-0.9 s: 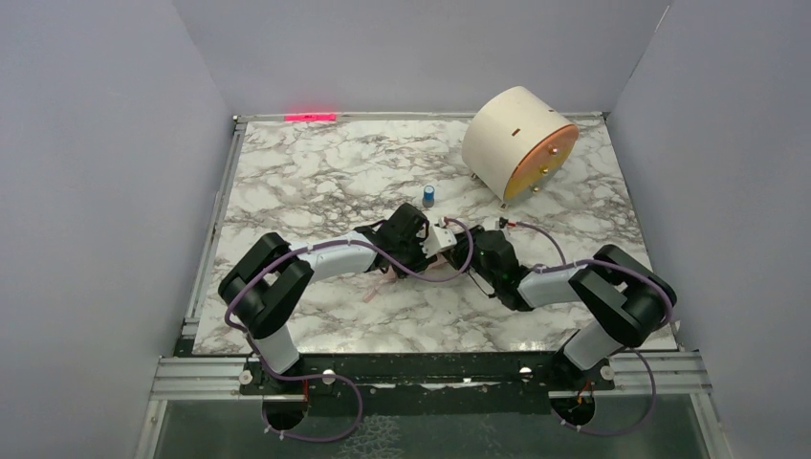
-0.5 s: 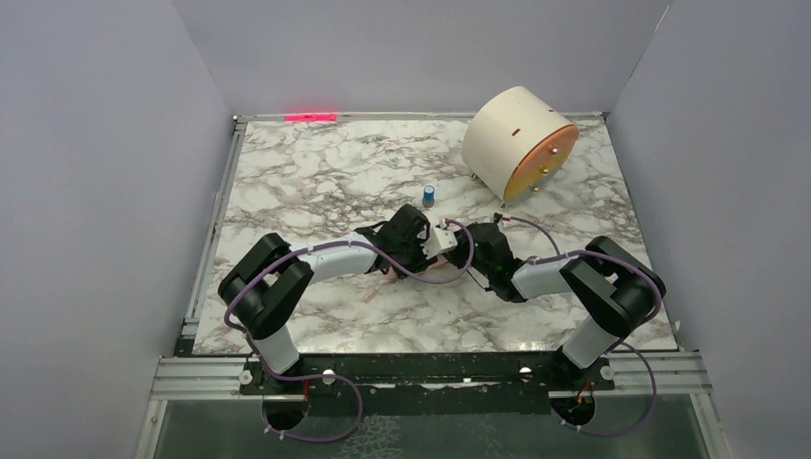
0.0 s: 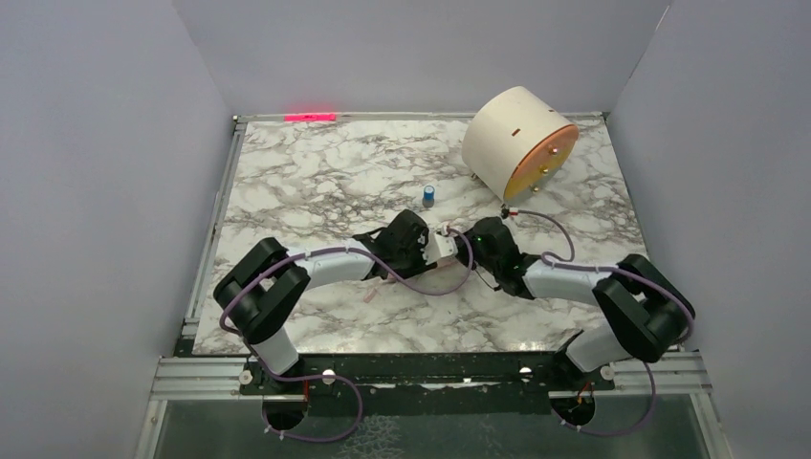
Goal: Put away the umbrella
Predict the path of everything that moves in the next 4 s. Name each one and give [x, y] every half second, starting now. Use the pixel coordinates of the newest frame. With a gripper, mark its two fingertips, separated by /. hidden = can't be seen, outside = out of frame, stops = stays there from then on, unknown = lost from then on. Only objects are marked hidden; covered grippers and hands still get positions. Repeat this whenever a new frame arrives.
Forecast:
robot's left gripper: [408, 258]/[412, 271] [403, 255]/[407, 269] [391, 245]/[402, 278] [342, 225]/[376, 239] [356, 271]/[356, 271] [373, 266]/[373, 266] [387, 262]/[387, 262] [371, 230]/[371, 230] [316, 215]/[346, 214]
robot's right gripper: [445, 241]/[446, 243] [467, 238]/[473, 241] [467, 231]/[474, 233] [458, 230]/[464, 230] [457, 242]/[457, 242] [447, 252]/[447, 252] [450, 255]/[450, 255] [467, 225]/[477, 225] [487, 215]/[522, 212]

